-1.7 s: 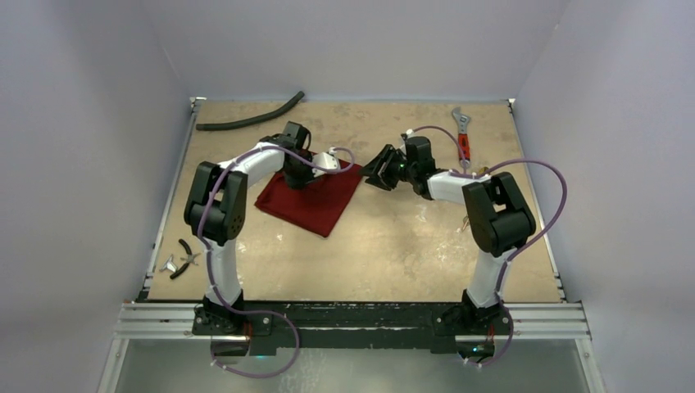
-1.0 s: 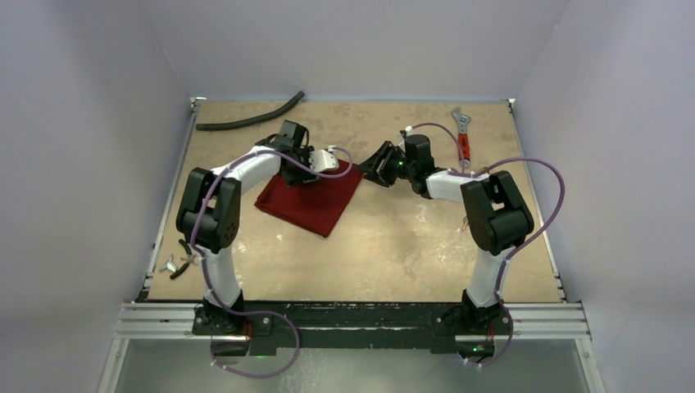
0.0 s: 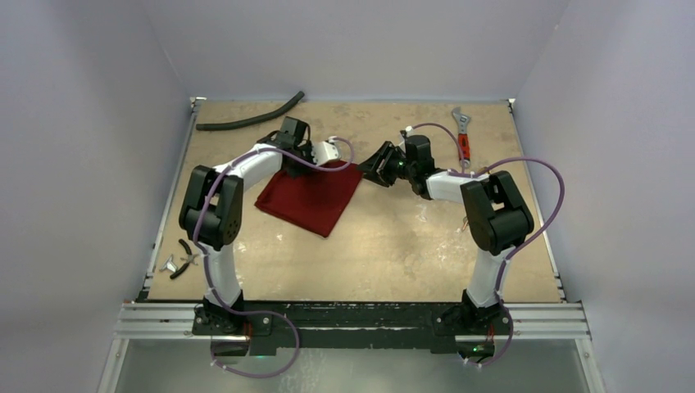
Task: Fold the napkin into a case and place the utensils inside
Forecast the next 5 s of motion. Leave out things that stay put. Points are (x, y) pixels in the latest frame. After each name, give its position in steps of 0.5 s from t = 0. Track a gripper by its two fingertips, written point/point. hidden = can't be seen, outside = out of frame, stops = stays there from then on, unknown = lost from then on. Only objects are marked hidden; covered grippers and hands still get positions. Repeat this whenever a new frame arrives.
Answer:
robot's left gripper: (303, 169)/(303, 170) (303, 176)/(304, 177) (306, 210)/(307, 211) (308, 212)/(312, 223) (294, 187)/(302, 201) (275, 195)/(280, 202) (276, 206)/(282, 215) (269, 191)/(279, 204) (263, 183)/(274, 196) (257, 193)/(267, 204) (251, 179)/(261, 187)
robot's right gripper: (357, 168)/(364, 175) (357, 170)/(364, 178) (358, 173)/(366, 180) (355, 169)/(363, 176) (355, 173)/(364, 180) (358, 169)/(361, 171) (359, 167)/(364, 169) (321, 205)/(331, 205) (319, 226)/(325, 226) stops

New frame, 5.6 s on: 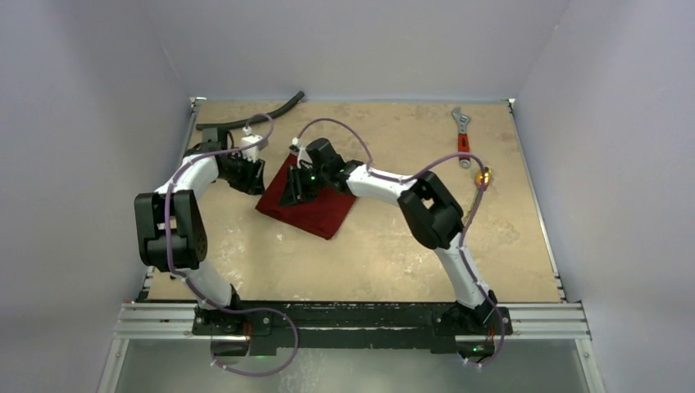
robot's left gripper: (255, 188)/(264, 192) (241, 175)/(252, 178) (261, 183)/(268, 186) (288, 205)/(292, 208) (272, 206)/(275, 209) (255, 206)/(260, 209) (254, 186)/(261, 191) (264, 199)/(270, 203) (269, 204)/(274, 207) (241, 153)/(263, 171) (263, 197)/(268, 226)
robot's right gripper: (280, 205)/(286, 204) (277, 212)/(283, 213) (299, 185)/(303, 186) (327, 192)/(329, 193) (329, 191)/(330, 192) (329, 190)/(331, 191) (329, 179)/(337, 183) (351, 166)/(356, 170) (353, 164)/(360, 168) (325, 189)/(346, 170) (336, 227)/(347, 197)

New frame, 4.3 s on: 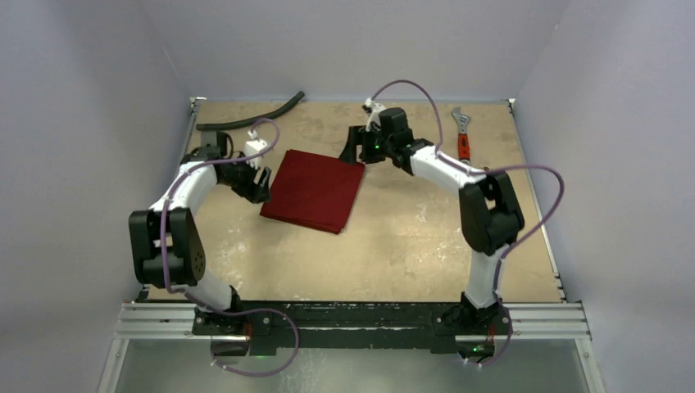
dark red napkin: (313, 191) (313, 191) (313, 191) (313, 191) (313, 190) (313, 190) (312, 198) (301, 232) (293, 249) (313, 233) (319, 253)
robot's left gripper: (257, 188)/(270, 198) (253, 164)/(266, 190) (270, 208)/(267, 238) (276, 209)/(269, 229) (278, 208)/(277, 214) (277, 212)/(277, 213) (276, 214)/(276, 215) (268, 214)/(268, 215) (274, 220)/(274, 221) (269, 207)/(269, 209) (280, 233)/(280, 234)
robot's right gripper: (339, 160)/(358, 157) (338, 216)/(353, 189) (334, 235)/(340, 206) (332, 235)/(338, 208) (332, 231)/(337, 210) (329, 225)/(331, 216) (329, 224)/(329, 224) (323, 254)/(323, 254) (328, 258)/(328, 258) (335, 233)/(335, 233) (342, 244)/(342, 244)

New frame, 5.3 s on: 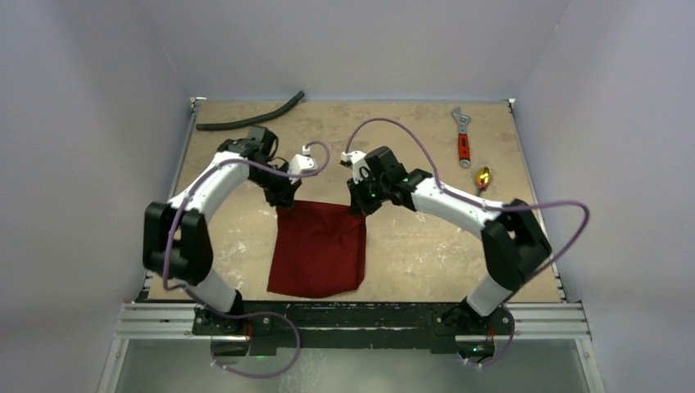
dark red napkin: (318, 249) (319, 228) (319, 215) stops
robot's left gripper: (293, 206)/(293, 207) (299, 179)/(301, 180) (293, 147)/(304, 157) (288, 166)/(294, 172) (291, 173)/(292, 174) (295, 162)/(296, 163) (323, 180)/(328, 188) (346, 239)/(346, 244) (356, 240)/(356, 244) (350, 193)/(351, 211) (292, 210)/(293, 230)
robot's right gripper: (351, 211)/(351, 211) (353, 187)/(353, 187) (352, 171)/(367, 164) (358, 184)/(368, 181) (355, 183)/(361, 181) (360, 181)/(360, 181) (361, 181)/(361, 181) (361, 180)/(361, 180) (362, 180)/(362, 180) (360, 174)/(370, 174) (358, 195)/(372, 175)

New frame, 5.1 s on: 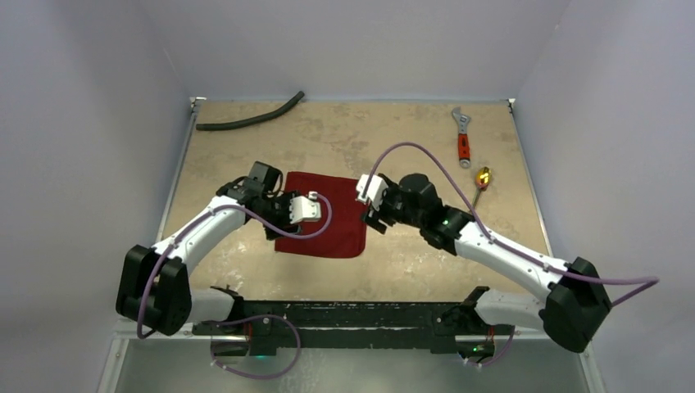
robot's left gripper: (288, 215)/(289, 235) (282, 225)/(280, 244) (282, 227)/(277, 246) (279, 229)/(273, 246) (287, 230)/(280, 248) (283, 228)/(280, 244) (273, 219)/(272, 235) (271, 223)/(271, 225) (270, 205)/(266, 228) (298, 190)/(298, 207) (298, 211)/(297, 215)
robot's right gripper: (362, 215)/(372, 192) (361, 246)/(361, 223) (357, 255)/(356, 232) (352, 254)/(350, 233) (349, 252)/(347, 231) (346, 251)/(345, 231) (334, 246)/(334, 224) (329, 244)/(329, 242) (332, 248)/(332, 248) (332, 249)/(332, 249) (339, 233)/(339, 233)

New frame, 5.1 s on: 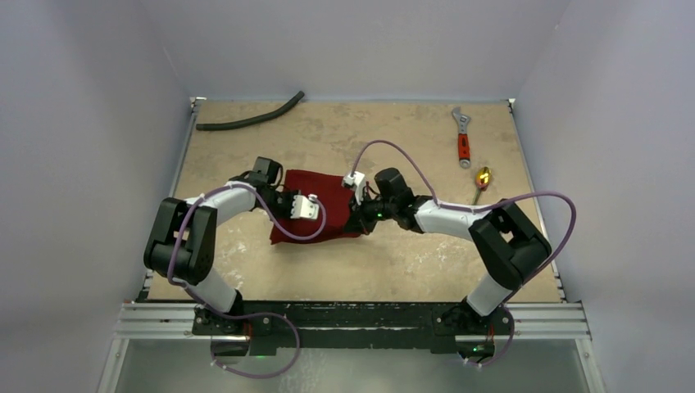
robot's left gripper: (297, 212)/(297, 215) (296, 216)/(296, 218) (295, 222)/(295, 223) (302, 188)/(301, 190) (319, 212)/(318, 217) (315, 226)/(313, 239) (313, 235)/(313, 237) (315, 225)/(315, 226) (316, 207)/(316, 208) (305, 200)/(305, 201) (307, 200)/(307, 201)
robot's right gripper: (343, 228)/(343, 228) (343, 212)/(343, 212) (340, 198)/(340, 198) (345, 202)/(345, 202) (345, 202)/(345, 202) (345, 202)/(345, 202) (345, 202)/(345, 202) (346, 202)/(346, 202) (346, 202)/(346, 202) (340, 202)/(347, 200) (337, 168)/(342, 166)

